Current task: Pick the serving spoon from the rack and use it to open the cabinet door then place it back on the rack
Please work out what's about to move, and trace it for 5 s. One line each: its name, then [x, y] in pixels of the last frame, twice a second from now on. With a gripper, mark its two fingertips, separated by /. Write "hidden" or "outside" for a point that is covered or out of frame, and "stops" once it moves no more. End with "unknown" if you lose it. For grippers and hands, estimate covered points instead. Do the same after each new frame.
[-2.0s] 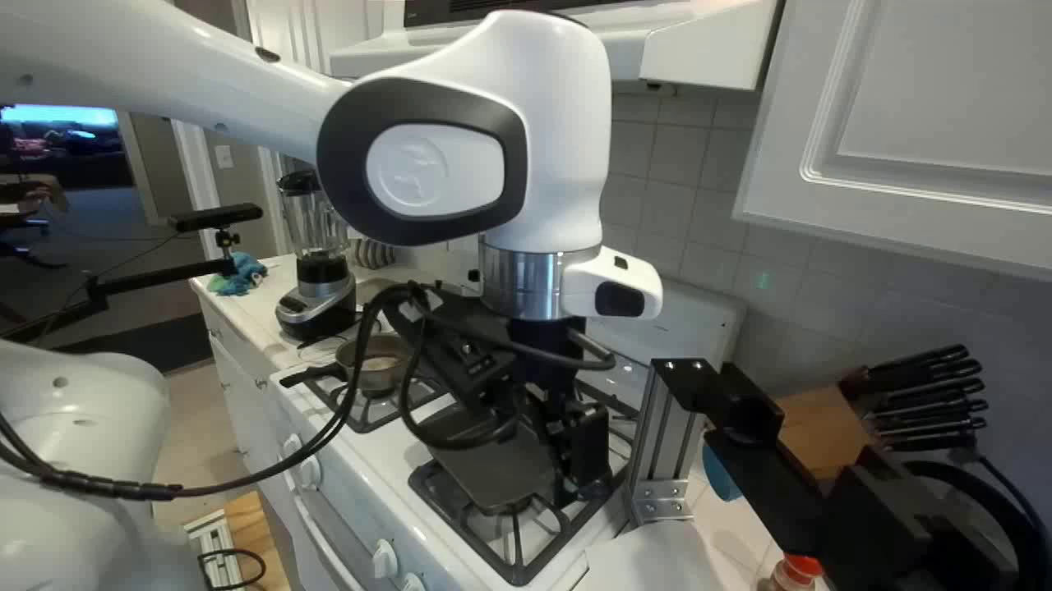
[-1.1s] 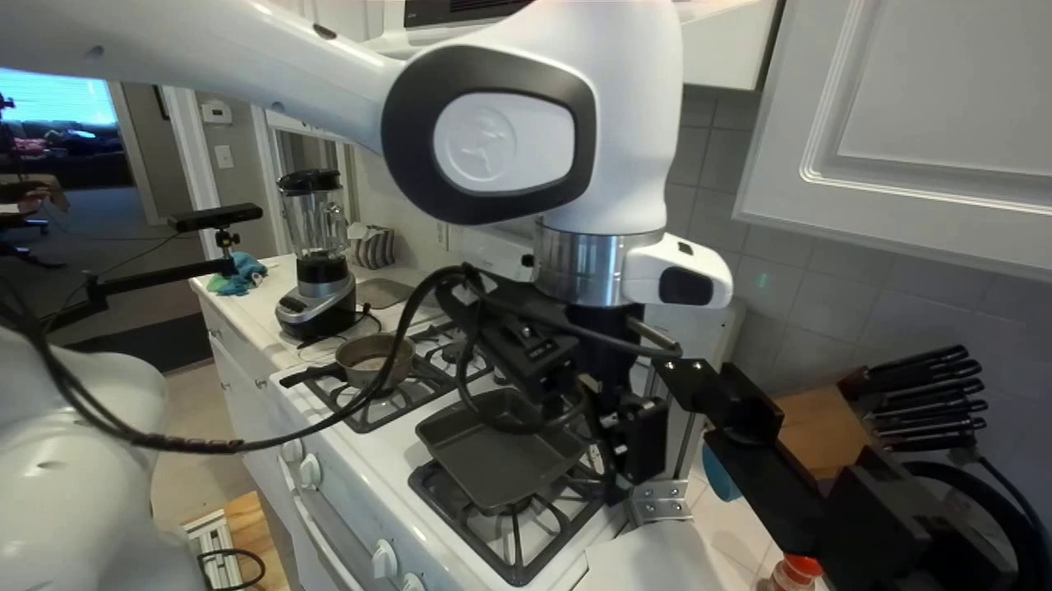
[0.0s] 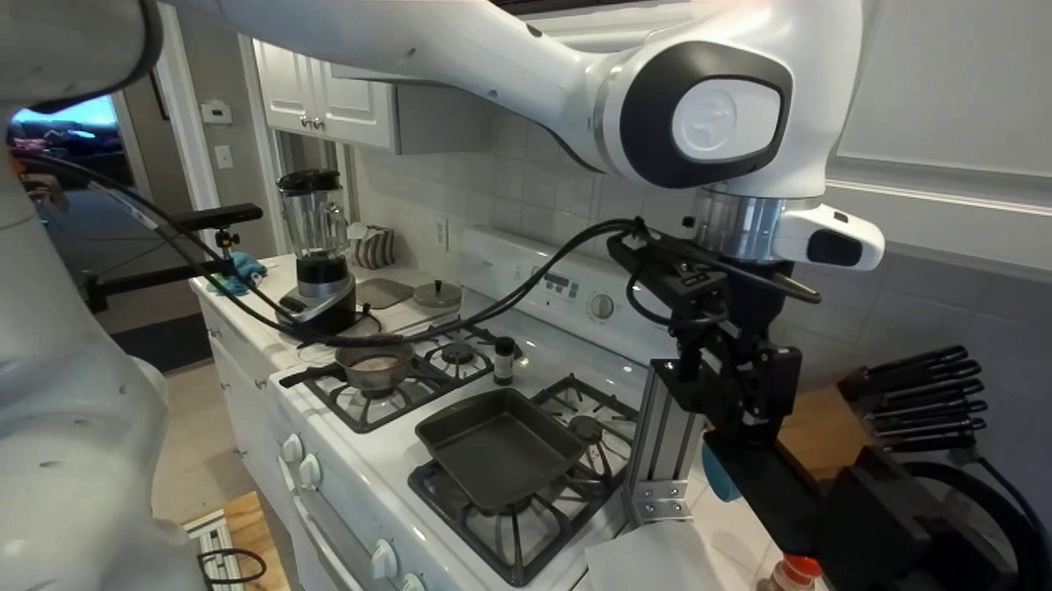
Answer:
gripper: [739, 439]/[689, 386] [749, 432]/[700, 381] [746, 425]/[697, 376] [751, 420]/[704, 371] [754, 427]/[707, 378] [760, 431]/[715, 382] [762, 431]/[719, 383] [754, 432]/[713, 383] [754, 431]/[713, 382] [748, 434]/[712, 389] [746, 434]/[713, 393]

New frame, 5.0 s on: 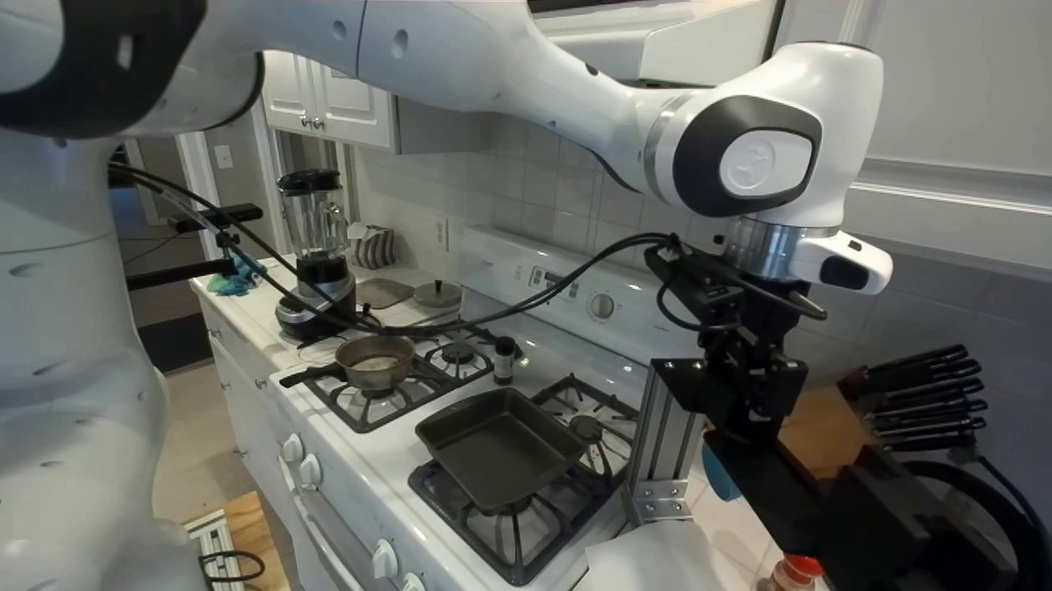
blue serving spoon with black block handle: [736, 440] [736, 440] [737, 436] [723, 434] [691, 426] [664, 390] [733, 307] hidden hidden hidden hidden
gripper: [746, 434]/[713, 393] [745, 432]/[715, 395] [742, 426]/[722, 401] [731, 422]/[711, 397] [694, 422]/[675, 396] [669, 379]/[648, 351] [728, 314]/[702, 281] [903, 200]/[863, 168] outside outside outside

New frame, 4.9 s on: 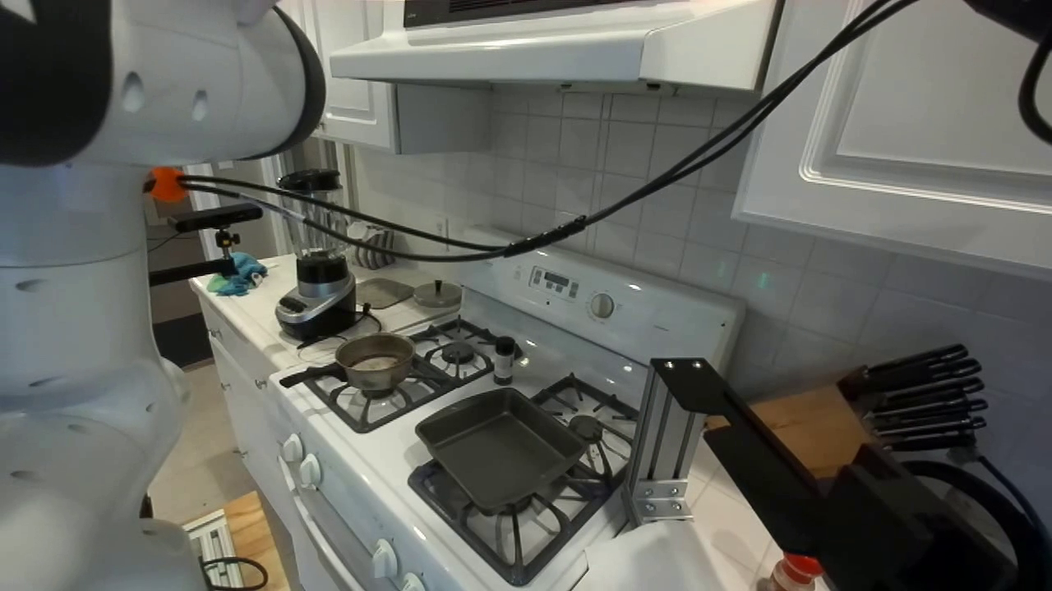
blue serving spoon with black block handle: hidden hidden hidden hidden hidden hidden hidden hidden hidden [1022, 210] [963, 214]
white cabinet door with chrome knob: [914, 118] [914, 118] [914, 118] [914, 118] [914, 119] [914, 120] [914, 122] [914, 125] [914, 129] [915, 136] [917, 144]
gripper: outside outside outside outside outside outside outside outside outside [969, 203]/[988, 150] [871, 199]/[910, 145]

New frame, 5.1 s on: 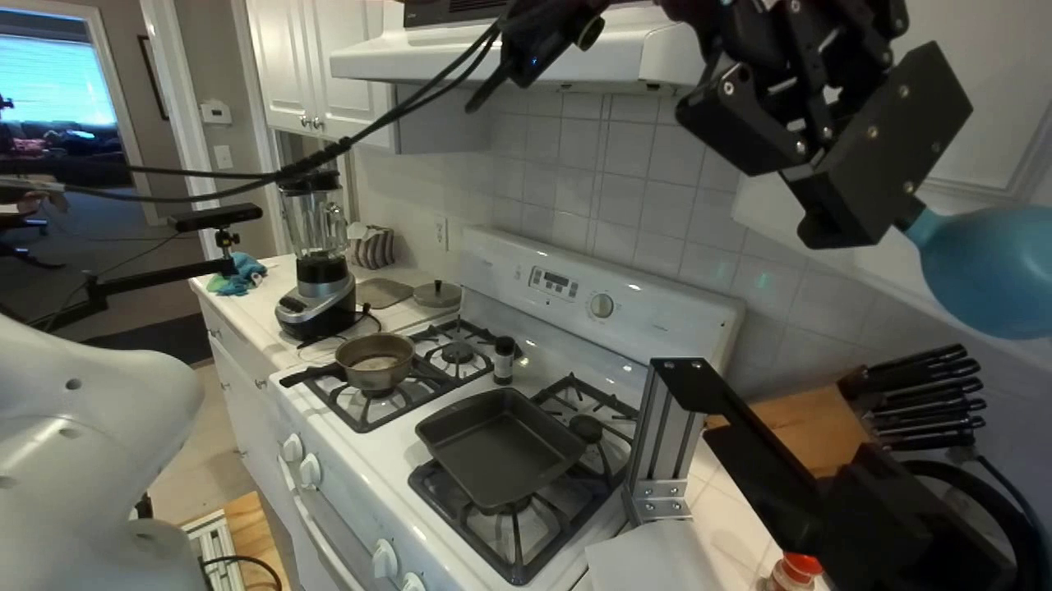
blue serving spoon with black block handle: [944, 215] [880, 218] [839, 223] [810, 226] [796, 226] [800, 228] [800, 213] [796, 172] [792, 131] [724, 190] [685, 246]
gripper: [849, 198]/[890, 144] [777, 201]/[820, 149] [736, 218]/[769, 167] [706, 217]/[736, 170] [694, 220]/[723, 175] [693, 223]/[722, 179] [705, 223]/[733, 179] [709, 176]/[732, 134] [700, 144]/[716, 106] [650, 181]/[662, 153] [613, 260]/[623, 237]

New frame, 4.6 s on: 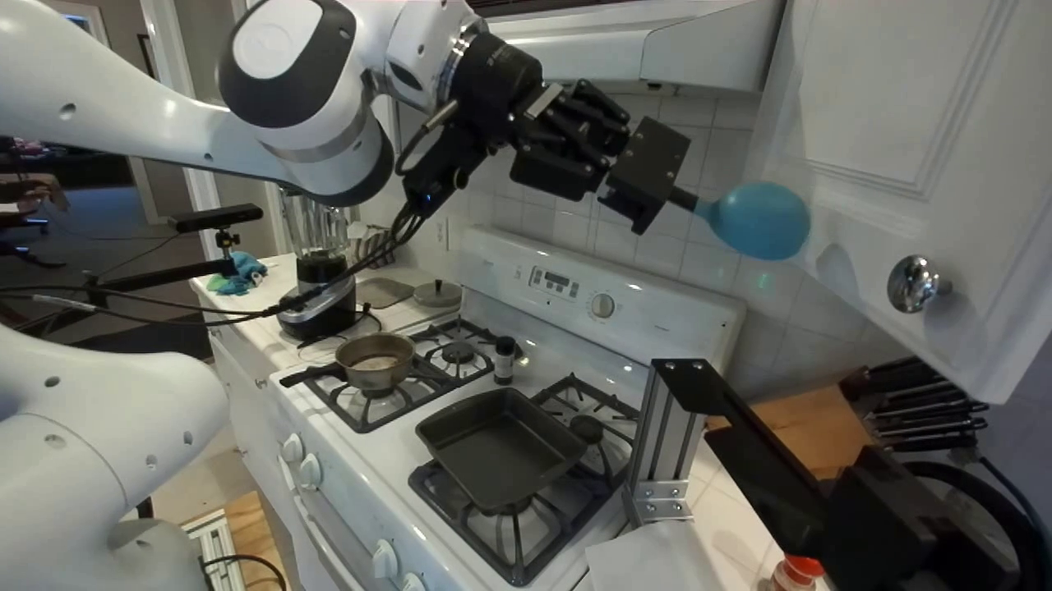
blue serving spoon with black block handle: [710, 202] [678, 257] [647, 311] [651, 344] [660, 374] [671, 401] [681, 416] [687, 424] [703, 439] [712, 446] [712, 445]
gripper: [644, 196]/[656, 170] [607, 269]/[618, 246] [606, 293]/[616, 272] [627, 331]/[631, 308] [642, 349]/[639, 326] [664, 380]/[653, 356] [677, 396]/[661, 373] [685, 405]/[666, 382] [702, 425]/[682, 401] [709, 432]/[689, 408] [710, 431]/[690, 406]

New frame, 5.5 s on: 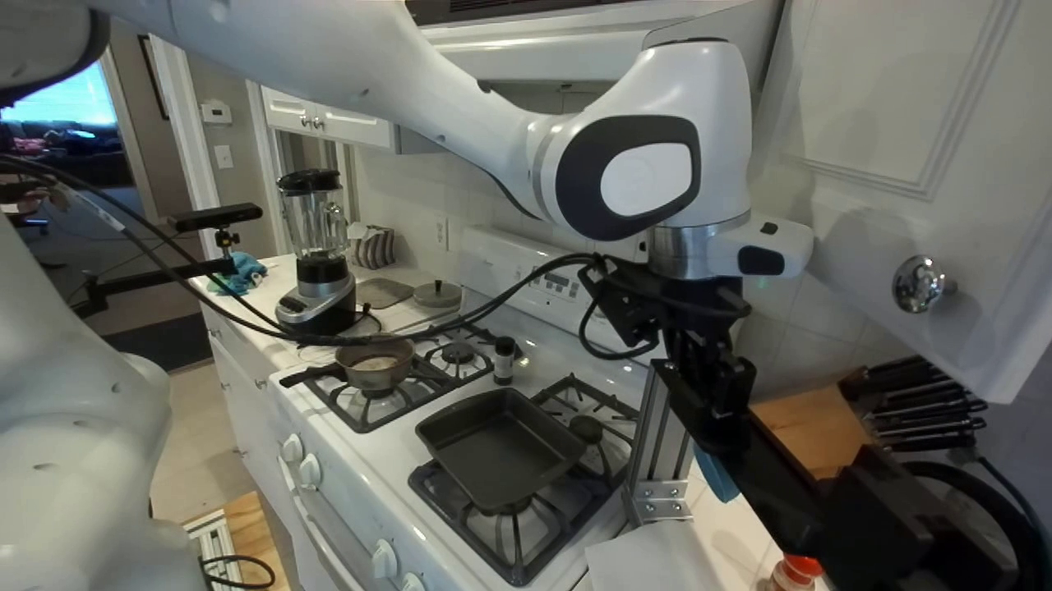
blue serving spoon with black block handle: [715, 443] [721, 445] [725, 447] [725, 447] [725, 447] [725, 447] [725, 447] [729, 444] [733, 442] stops
gripper: [717, 429]/[694, 402] [738, 420]/[696, 375] [744, 409]/[701, 366] [696, 388]/[659, 351] [649, 393]/[625, 362] [657, 408]/[648, 396] [683, 415]/[683, 414] [698, 415]/[698, 414] stops

